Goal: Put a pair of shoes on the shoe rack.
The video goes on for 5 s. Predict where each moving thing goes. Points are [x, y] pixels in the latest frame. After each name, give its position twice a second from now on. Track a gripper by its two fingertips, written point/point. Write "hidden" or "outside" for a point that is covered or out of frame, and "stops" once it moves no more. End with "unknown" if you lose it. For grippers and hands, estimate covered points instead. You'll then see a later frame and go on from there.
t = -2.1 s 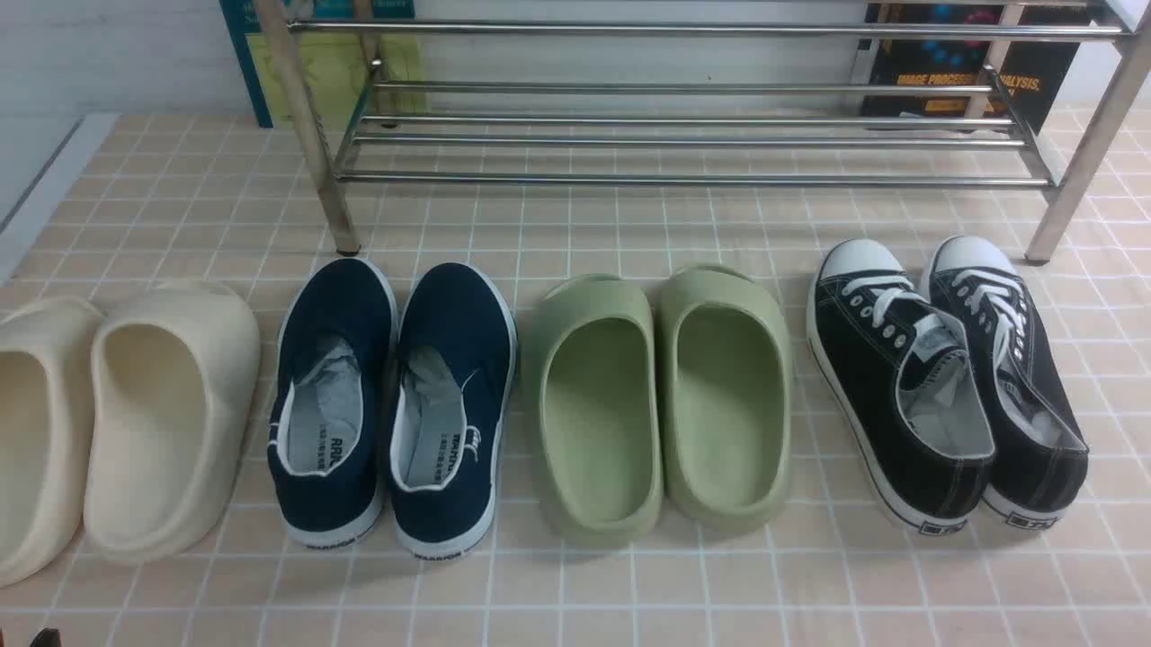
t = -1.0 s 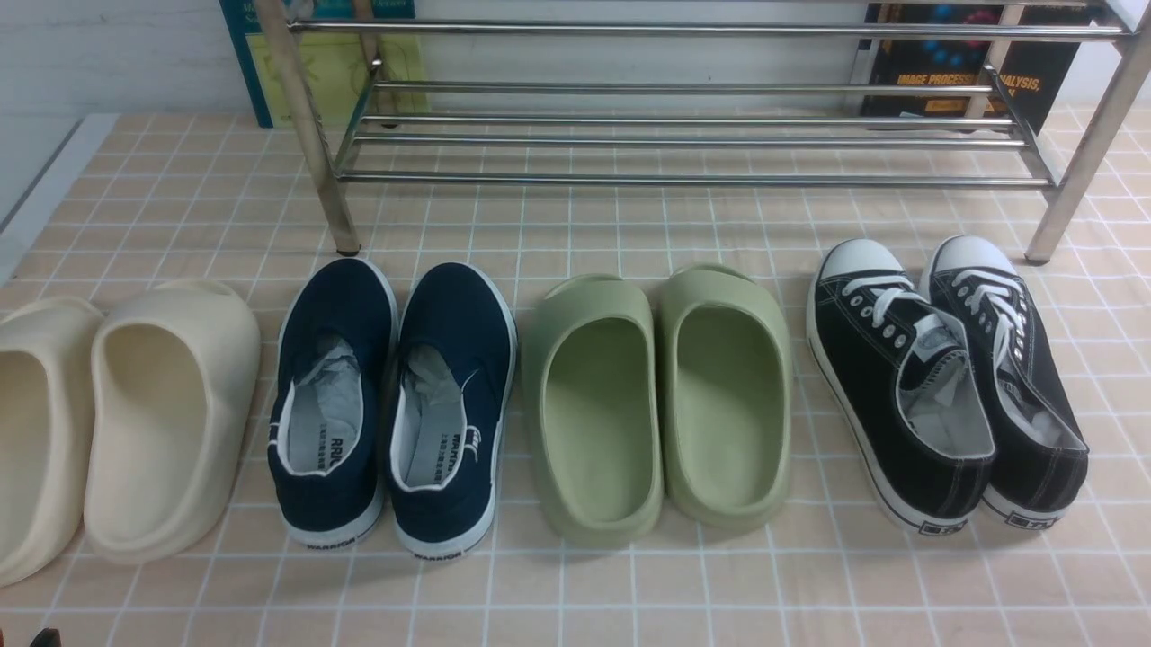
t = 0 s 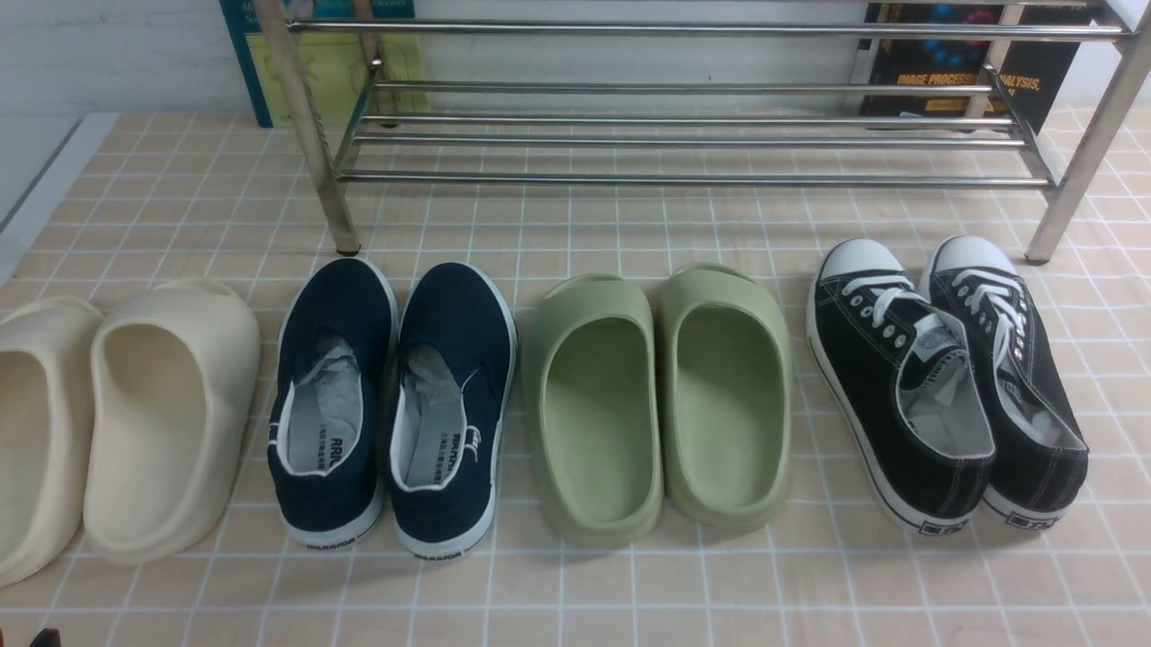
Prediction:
black lace-up sneaker: [901, 385] [901, 385] [901, 385] [901, 385] [901, 385] [915, 350] [894, 247] [834, 163] [845, 142] [834, 137] [834, 137]
robot's right gripper: outside outside outside [1006, 365]/[1032, 362] [853, 424]/[916, 407] [872, 416]/[875, 415] [863, 271]/[865, 271] [811, 160]/[813, 160] [806, 151]/[808, 151] [790, 130]/[827, 122] [914, 48]/[981, 30]

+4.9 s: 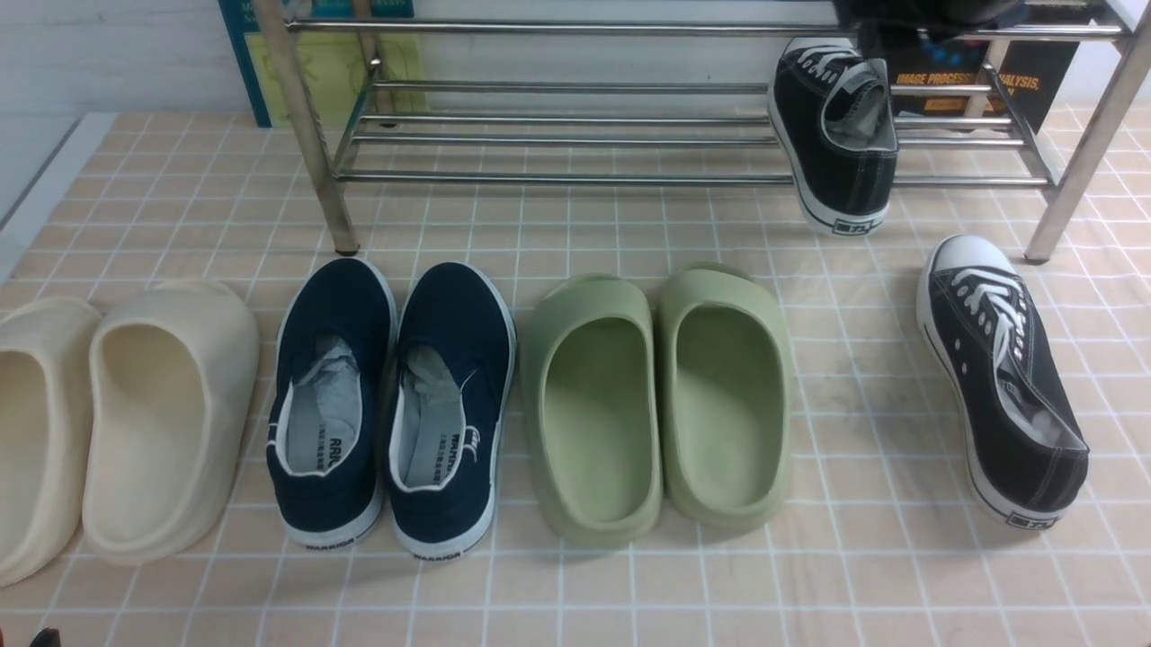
black lace-up sneaker: [1004, 381] [1004, 381] [996, 298] [988, 214] [976, 147] [953, 147] [951, 147] [946, 146] stops
robot's right gripper: [866, 46]/[928, 33] [972, 361]/[1039, 348] [981, 418]/[986, 417] [992, 243]/[998, 242] [939, 171]/[943, 170] [912, 176]/[921, 174] [911, 137]/[966, 127] [984, 98]/[1018, 89] [979, 268]/[979, 268] [946, 234]/[949, 234] [946, 229]/[987, 220]

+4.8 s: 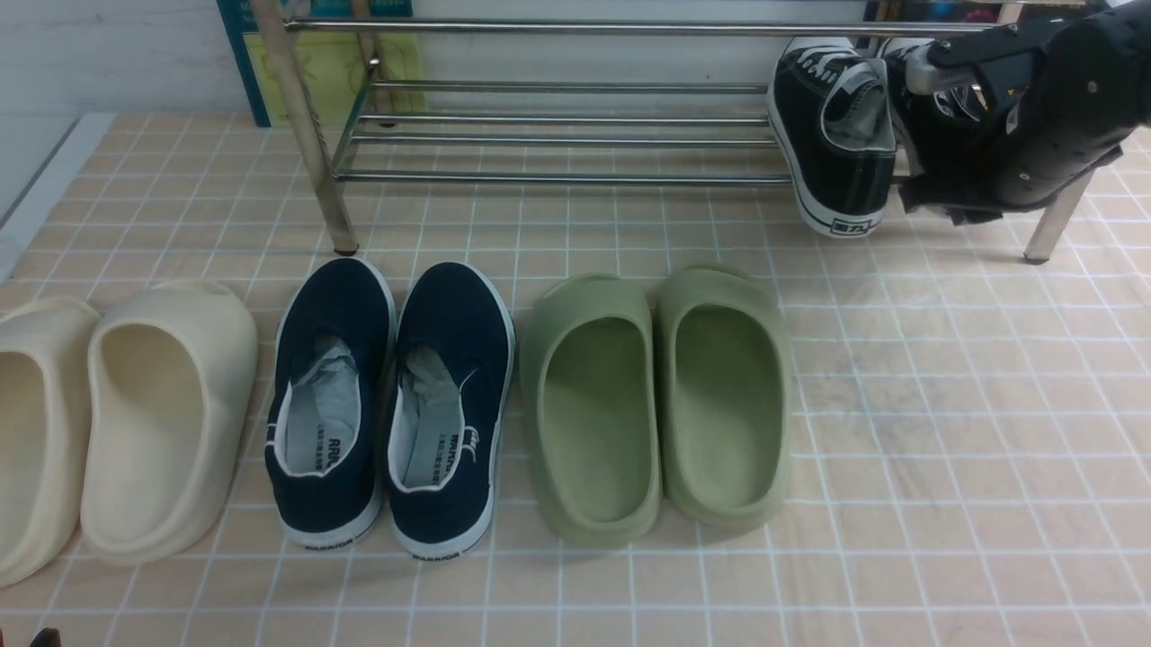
robot's right gripper: [948, 215]/[968, 210] [1048, 114]/[1100, 105] outside outside outside outside outside outside stops

